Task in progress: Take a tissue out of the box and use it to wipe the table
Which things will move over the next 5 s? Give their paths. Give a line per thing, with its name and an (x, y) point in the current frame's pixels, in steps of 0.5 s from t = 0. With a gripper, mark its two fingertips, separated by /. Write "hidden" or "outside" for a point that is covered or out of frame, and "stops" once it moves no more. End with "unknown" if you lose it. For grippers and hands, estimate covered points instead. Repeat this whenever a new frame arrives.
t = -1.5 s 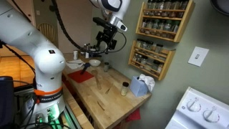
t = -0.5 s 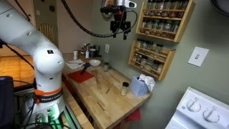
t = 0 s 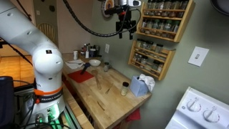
white tissue: (147, 81) (147, 81) (147, 81) (147, 81) (147, 81) (147, 82) (148, 83) (148, 83) (147, 81) (147, 76) (146, 71)
gripper: (131, 39)/(122, 39) (139, 44)/(129, 42) (153, 56)/(142, 52) (153, 55)/(143, 51) (150, 61)/(140, 57) (150, 74)/(142, 69) (149, 81)/(142, 75) (146, 82)/(143, 79) (147, 79)/(147, 79) (152, 70)/(152, 69) (145, 64)/(144, 64)

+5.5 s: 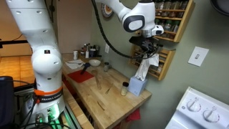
white tissue: (147, 64) (149, 58) (153, 47) (155, 37) (155, 34) (149, 39) (147, 42) (157, 33) (148, 42) (131, 59) (114, 77)
white tissue: hidden (142, 76) (142, 70) (143, 65) (142, 63) (137, 61) (135, 61) (136, 60) (134, 65) (130, 73) (127, 81)
gripper: (148, 57)/(148, 57) (150, 49)/(150, 49) (152, 40)/(152, 40) (156, 29)/(156, 29) (153, 26)/(153, 26) (147, 32)/(146, 32) (146, 35)/(146, 35) (154, 26)/(154, 26) (158, 19)/(158, 19) (136, 46)/(136, 46) (114, 69)/(114, 69)

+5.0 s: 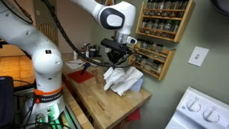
white tissue: (114, 77) (111, 86) (108, 95) (108, 98) (108, 99) (108, 99) (108, 99) (107, 99) (110, 97) (111, 83) (110, 65)
gripper: (114, 69)/(114, 69) (104, 81)/(104, 81) (109, 86)/(109, 86) (110, 92)/(110, 92) (113, 99)/(109, 95) (119, 100)/(110, 93) (117, 99)/(110, 91) (115, 104)/(110, 98) (116, 98)/(114, 97) (115, 77)/(115, 77) (113, 57)/(113, 57)

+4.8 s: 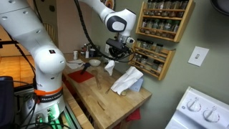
white tissue: (110, 67) (109, 63) (109, 60) (107, 63) (105, 68) (102, 72) (104, 74) (107, 76) (107, 77) (103, 75) (106, 75)
gripper: (114, 62)/(114, 62) (111, 57)/(111, 57) (111, 58)/(111, 58) (110, 60)/(110, 60) (108, 66)/(108, 66) (103, 70)/(103, 70) (105, 73)/(105, 73) (111, 77)/(110, 77) (112, 79)/(111, 79) (106, 77)/(106, 77) (111, 76)/(111, 76)

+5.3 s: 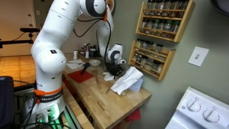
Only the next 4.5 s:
white tissue: (109, 76) (105, 77) (103, 76) (105, 74) (106, 77) (104, 78) (103, 76) (106, 75) (110, 76) (113, 77)
gripper: (114, 79)/(114, 79) (110, 78)/(109, 78) (106, 77)/(106, 77) (110, 75)/(110, 75) (113, 79)/(113, 79) (108, 80)/(108, 80) (106, 77)/(106, 77) (110, 76)/(110, 76) (115, 71)/(110, 69) (118, 60)/(110, 57)

